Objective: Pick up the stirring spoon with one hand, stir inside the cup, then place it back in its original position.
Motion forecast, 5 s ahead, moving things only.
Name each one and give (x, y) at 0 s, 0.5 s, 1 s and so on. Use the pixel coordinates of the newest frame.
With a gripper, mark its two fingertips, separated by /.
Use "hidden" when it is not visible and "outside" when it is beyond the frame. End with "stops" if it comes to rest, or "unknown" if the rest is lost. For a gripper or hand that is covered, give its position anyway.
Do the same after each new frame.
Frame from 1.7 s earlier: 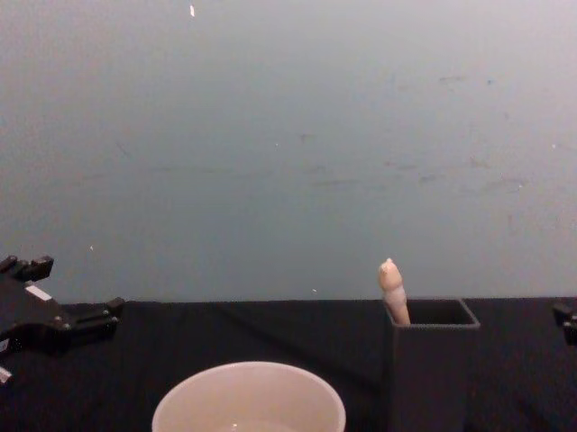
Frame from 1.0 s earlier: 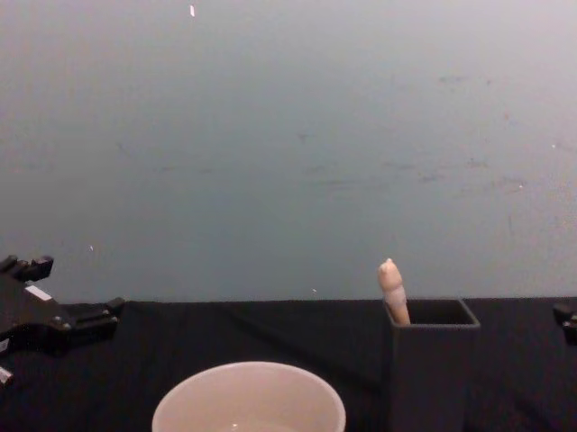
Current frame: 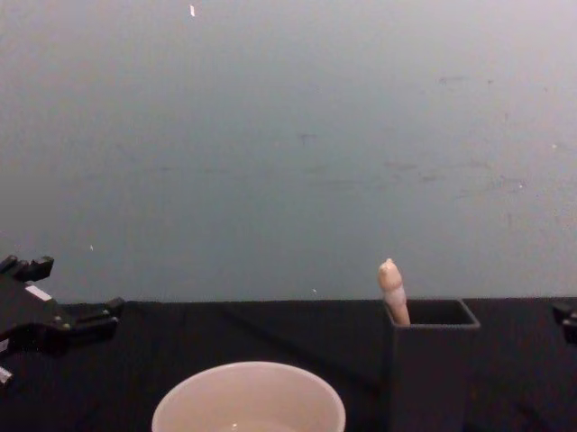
robot's right gripper: (564, 311)/outside (548, 291)/outside (505, 285)/(563, 257) (435, 293)/(490, 265) (369, 285)/(426, 262) (347, 293)/(404, 268) (355, 302)/(411, 273) (358, 301)/(415, 271) (365, 297)/(405, 276) (381, 290)/(395, 283) (383, 287)/(396, 280)

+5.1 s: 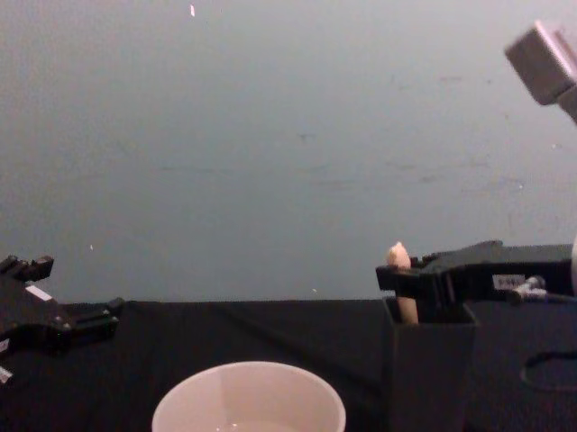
spoon with wooden handle: (413, 336) (415, 269) (402, 189) (346, 199) (295, 245) (262, 298) (252, 327) (249, 346) (258, 350) (278, 348) (288, 361)
robot's right gripper: (385, 277)/(398, 270) (393, 202)/(408, 197) (390, 113)/(405, 110) (333, 101)/(349, 99) (275, 164)/(292, 160) (243, 224)/(260, 219) (230, 265)/(247, 259) (235, 278)/(252, 272) (244, 280)/(260, 274) (267, 276)/(284, 271) (282, 286)/(298, 279)

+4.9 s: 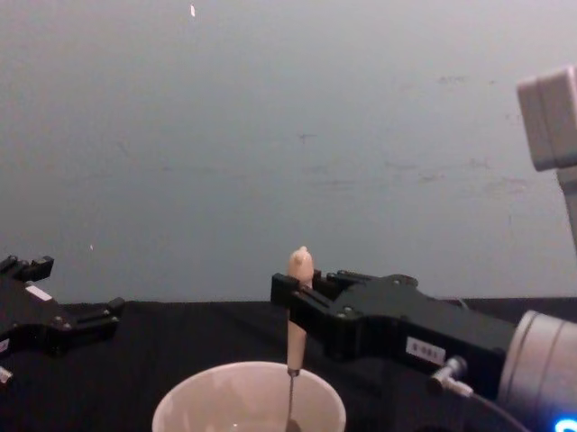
spoon with wooden handle: (295, 359) (261, 371) (226, 382) (248, 375) (270, 368) (291, 361) (277, 384) (242, 386) (237, 367) (263, 354) (284, 356)
robot's right gripper: (283, 285)/(299, 278) (253, 302)/(270, 293) (211, 307)/(229, 298) (223, 292)/(241, 285) (252, 290)/(268, 283) (279, 292)/(294, 284) (264, 314)/(280, 304) (223, 315)/(240, 305) (217, 298)/(235, 289) (248, 287)/(264, 280) (281, 292)/(297, 285)

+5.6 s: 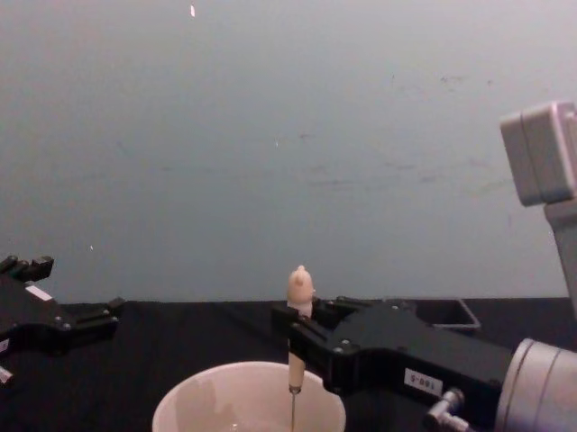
spoon with wooden handle: (296, 378) (272, 379) (232, 380) (233, 357) (250, 322) (274, 282) (298, 242) (367, 174) (419, 171) (422, 202) (420, 235)
robot's right gripper: (282, 314)/(298, 305) (258, 312)/(275, 303) (213, 316)/(231, 306) (208, 294)/(225, 285) (233, 283)/(249, 275) (246, 261)/(262, 254) (282, 168)/(298, 164) (356, 87)/(372, 85) (411, 92)/(427, 90) (414, 132)/(429, 130) (404, 166)/(420, 163)

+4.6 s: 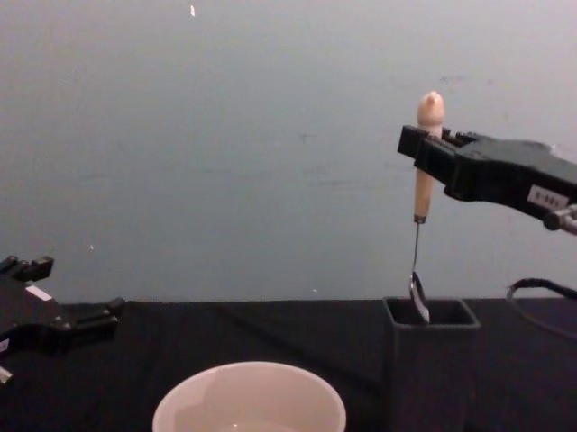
spoon with wooden handle: (421, 209) (420, 241) (419, 277) (412, 317) (398, 343) stops
robot's right gripper: (410, 138)/(426, 136) (404, 171)/(419, 168) (408, 211)/(423, 208) (404, 250)/(419, 245) (394, 249)/(425, 239) (379, 252)/(440, 233) (418, 185)/(488, 175) (472, 257)/(543, 243) (471, 314)/(541, 296) (472, 309)/(541, 292) (472, 308)/(542, 291)

